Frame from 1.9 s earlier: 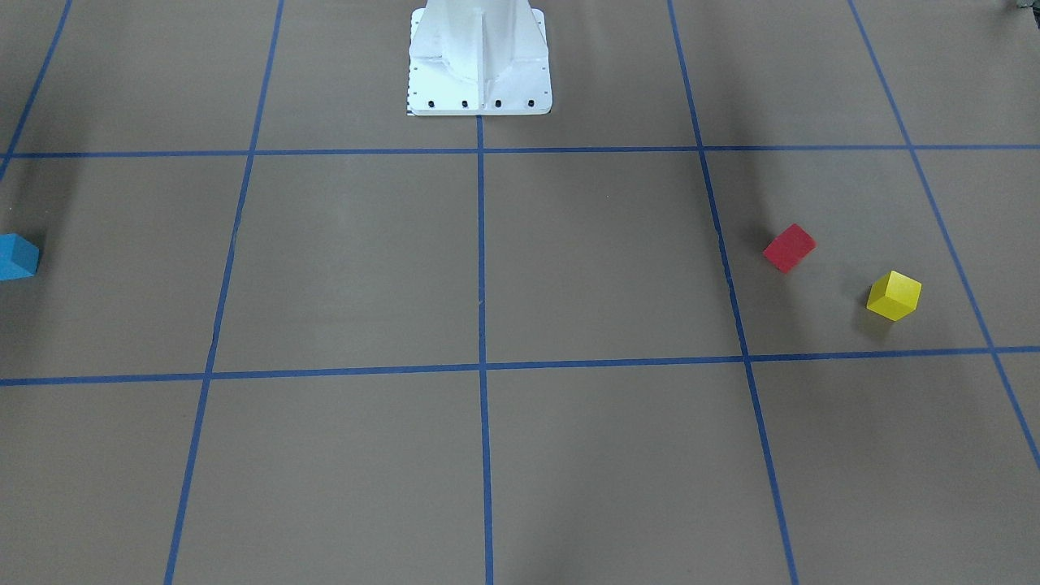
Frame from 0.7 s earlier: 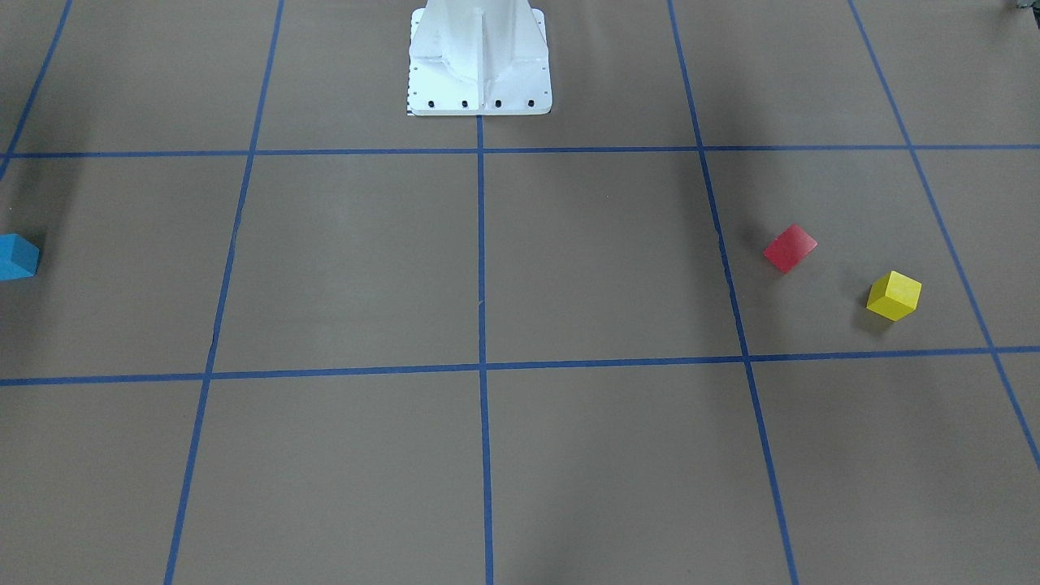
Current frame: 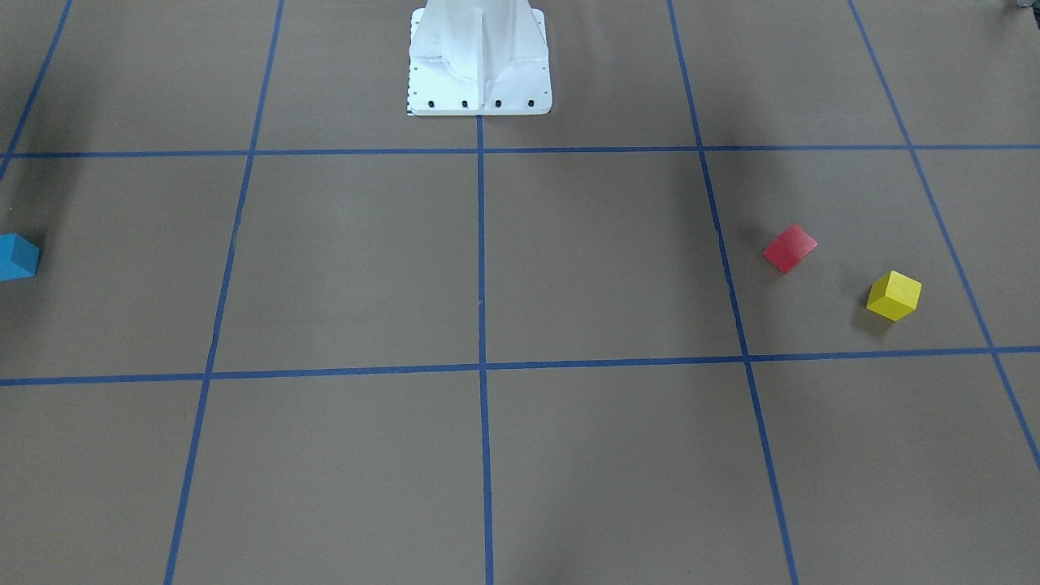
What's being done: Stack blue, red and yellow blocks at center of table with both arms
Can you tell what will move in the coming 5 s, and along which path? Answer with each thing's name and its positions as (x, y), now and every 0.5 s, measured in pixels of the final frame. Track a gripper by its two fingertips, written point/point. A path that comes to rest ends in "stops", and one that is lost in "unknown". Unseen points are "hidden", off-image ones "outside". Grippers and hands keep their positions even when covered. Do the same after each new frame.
blue block: (15, 257) (15, 257) (14, 258) (13, 259) (11, 260) (25, 280) (113, 296) (224, 310) (335, 323) (400, 316) (447, 301)
robot's right gripper: outside outside (9, 242)/outside (41, 254)/outside (40, 267)/(2, 274) (73, 301)/(37, 311) (173, 340)/(138, 354) (294, 336)/(261, 352) (404, 320)/(369, 327) (488, 306)/(454, 307) (503, 301)/(469, 302)

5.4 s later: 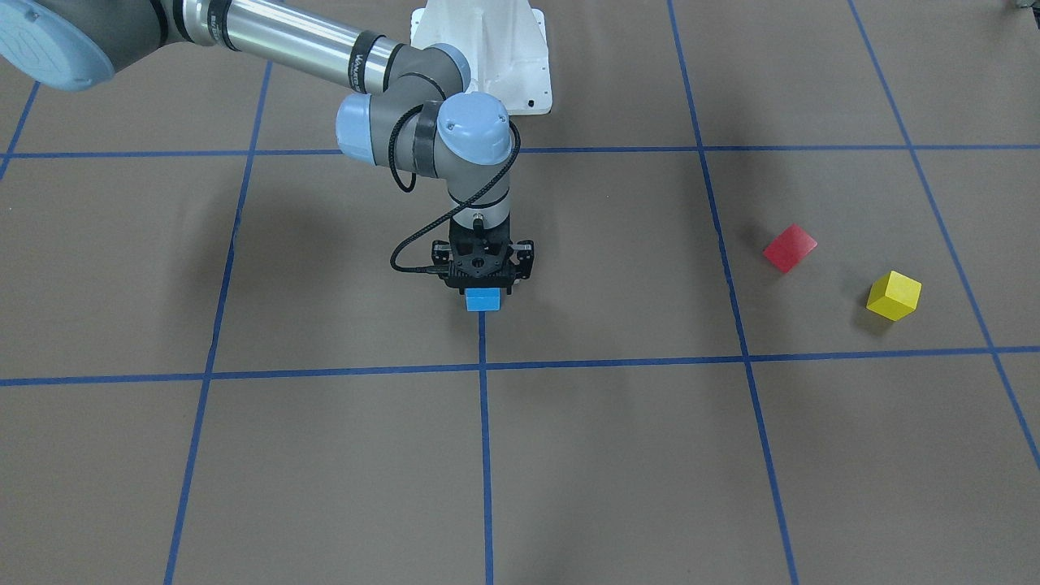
red block: (790, 249) (790, 249) (790, 249) (790, 249) (790, 249) (788, 247) (784, 245) (776, 238) (731, 236) (658, 239) (580, 247)
robot's left gripper: outside outside outside (1006, 237)/(944, 210) (891, 254)/(835, 226) (821, 261)/(772, 231) (797, 260)/(752, 230) (784, 256)/(755, 238) (770, 246)/(743, 228) (702, 255)/(669, 240) (582, 260)/(545, 252)
robot's right gripper: (510, 297)/(468, 297) (504, 309)/(442, 310) (347, 354)/(271, 365) (39, 350)/outside outside outside outside outside outside outside outside

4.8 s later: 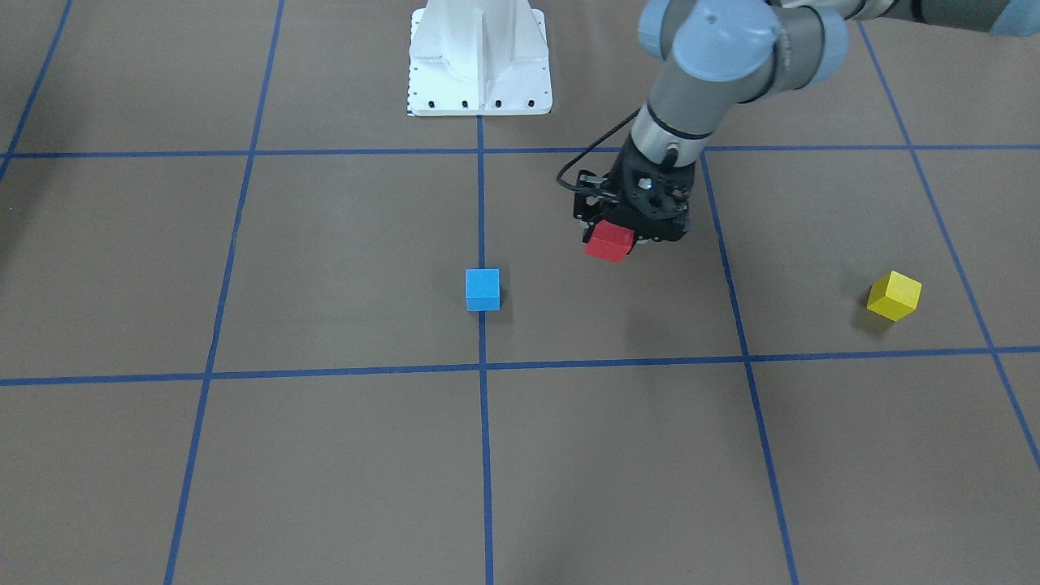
red block: (609, 240) (523, 259) (489, 267) (487, 269) stops
robot's left gripper: (626, 253)/(590, 242) (520, 277)/(484, 273) (505, 282)/(470, 281) (504, 284)/(469, 283) (502, 284)/(467, 283) (502, 284)/(467, 284) (497, 286)/(462, 286) (498, 288)/(463, 288) (501, 289)/(465, 289) (503, 281)/(443, 279) (579, 267)/(515, 254)

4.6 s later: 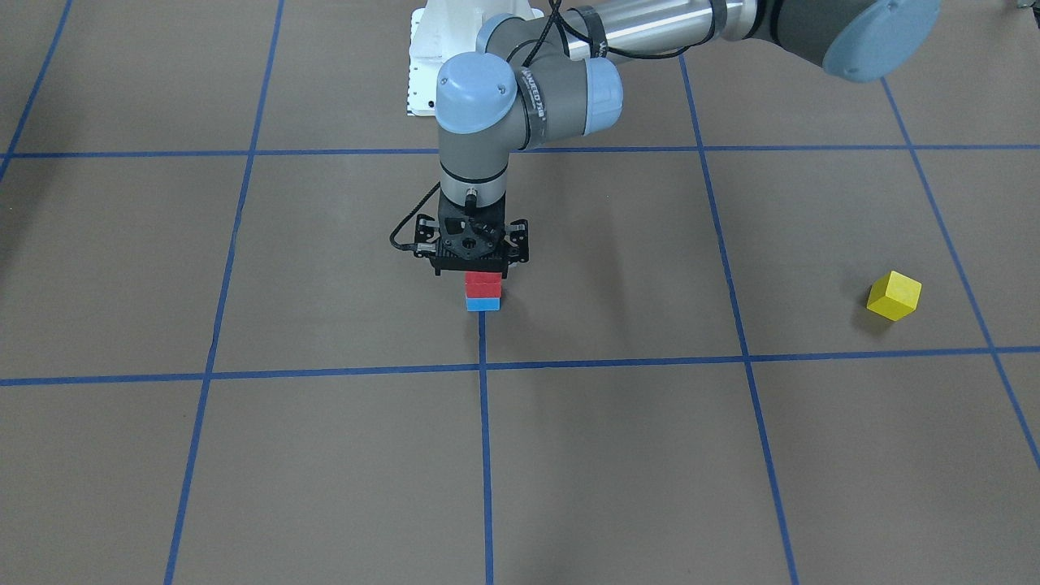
yellow block: (894, 296) (894, 296) (894, 296) (894, 296) (894, 296) (894, 296) (894, 296) (895, 296) (889, 293) (868, 285) (769, 272)
robot's left gripper: (503, 280)/(443, 277) (597, 266)/(533, 253) (811, 275)/(745, 252) (928, 271)/(864, 249) (941, 290)/(882, 269) (939, 296)/(882, 278) (938, 298)/(881, 281) (933, 312)/(877, 294) (910, 314)/(874, 300) (880, 302)/(848, 289) (818, 297)/(782, 286)

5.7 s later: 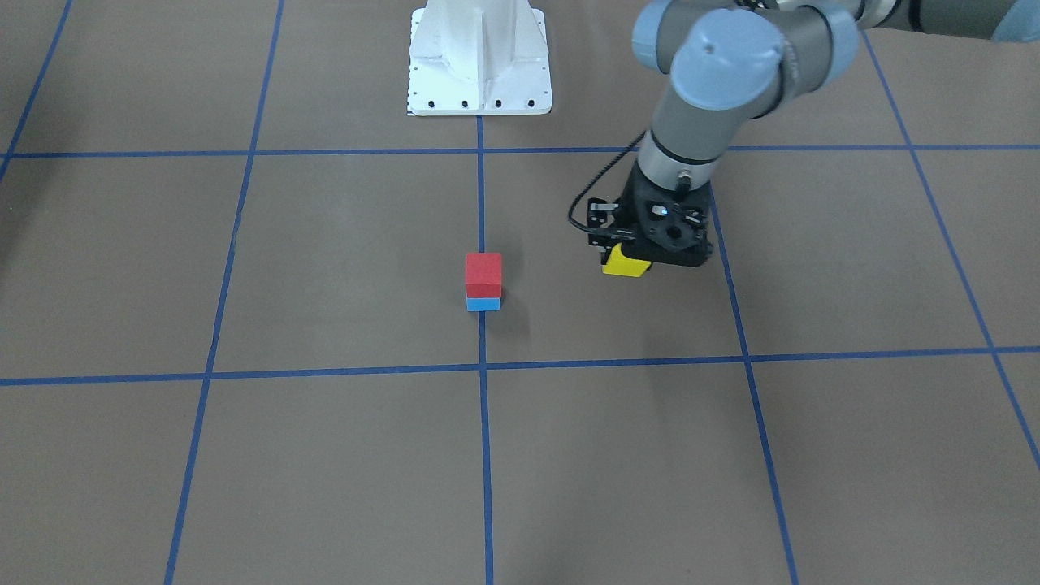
yellow block: (627, 255) (581, 252) (534, 250) (487, 247) stops
robot's left gripper: (602, 259)/(565, 255) (509, 254)/(472, 253) (504, 259)/(468, 259) (504, 269)/(468, 269) (499, 271)/(463, 271) (499, 271)/(463, 270) (499, 271)/(464, 270) (510, 266)/(447, 264) (533, 243)/(463, 237) (730, 201)/(649, 190) (1033, 208)/(940, 190)

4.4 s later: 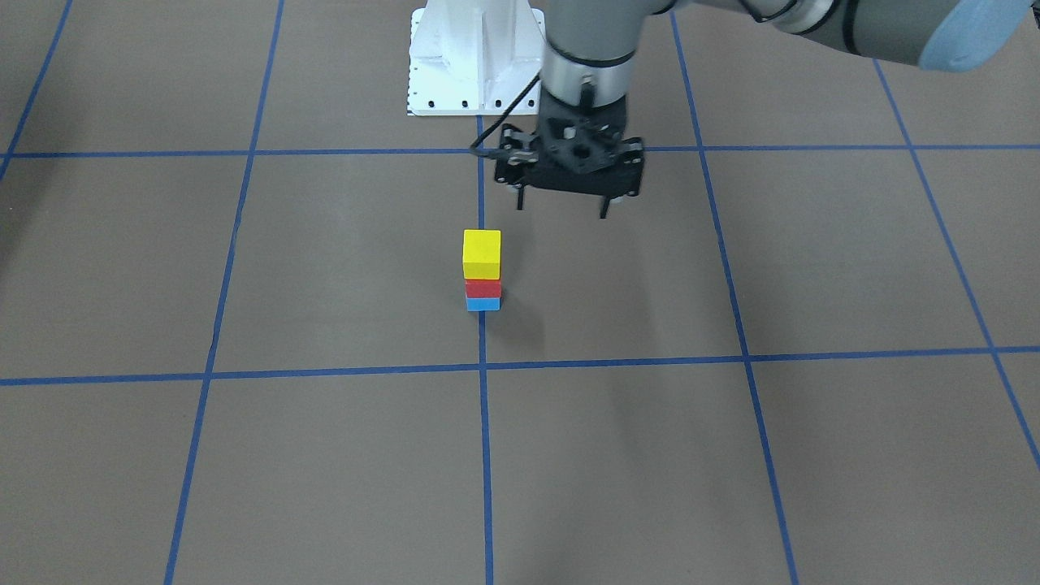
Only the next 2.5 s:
robot's left gripper: (685, 203)/(606, 193) (981, 211)/(889, 193) outside outside outside outside

